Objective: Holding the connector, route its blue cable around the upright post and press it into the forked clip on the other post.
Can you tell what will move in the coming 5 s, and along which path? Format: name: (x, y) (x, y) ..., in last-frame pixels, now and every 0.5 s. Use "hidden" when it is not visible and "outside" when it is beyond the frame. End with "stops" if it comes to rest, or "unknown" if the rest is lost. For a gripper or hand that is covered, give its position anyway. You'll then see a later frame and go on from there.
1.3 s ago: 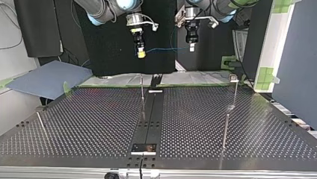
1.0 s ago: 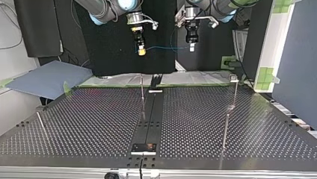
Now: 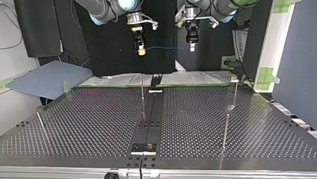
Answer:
blue cable with connector: (171, 48) (170, 60) (173, 69) (180, 71) (192, 75) (202, 87) (210, 101) (218, 115) (215, 126) (214, 134) (210, 131)
robot's left gripper: (192, 50) (192, 61) (194, 73) (207, 72) (218, 77) (240, 94) (254, 112) (265, 131) (269, 149) (257, 141) (244, 134)
robot's right gripper: (142, 51) (133, 58) (135, 66) (137, 79) (147, 83) (155, 87) (156, 98) (159, 108) (158, 124) (160, 134) (161, 124)

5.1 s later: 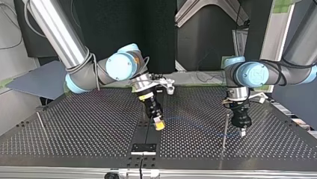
blue cable with connector: (209, 130) (203, 128) (197, 127) (190, 126) (183, 123) (183, 116) (185, 108) (186, 101) (187, 100) stops
robot's left gripper: (244, 134) (236, 132) (234, 129) (232, 129) (230, 129) (230, 129) (230, 128) (229, 128) (229, 128) (229, 128) (224, 125)
robot's right gripper: (160, 123) (153, 116) (141, 111) (129, 106) (113, 100) (111, 87) (111, 73) (111, 59) (114, 52) (114, 55) (113, 61)

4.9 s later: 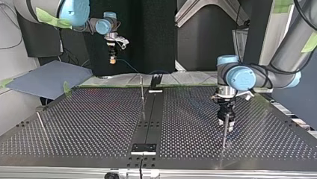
robot's left gripper: (227, 127) (213, 122) (215, 113) (227, 106) (245, 118) (267, 129) (254, 131) (245, 121) (238, 114) (238, 111) (236, 117)

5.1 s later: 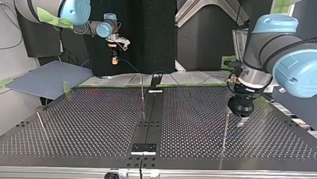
robot's left gripper: (237, 118) (238, 118) (245, 114) (244, 114) (226, 117) (208, 107) (191, 92) (194, 98) (194, 104) (199, 113) (200, 119)

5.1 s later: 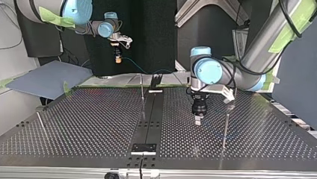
robot's left gripper: (200, 120) (199, 115) (196, 111) (195, 109) (195, 107) (192, 103) (189, 96) (184, 89) (179, 81) (172, 79) (166, 76)

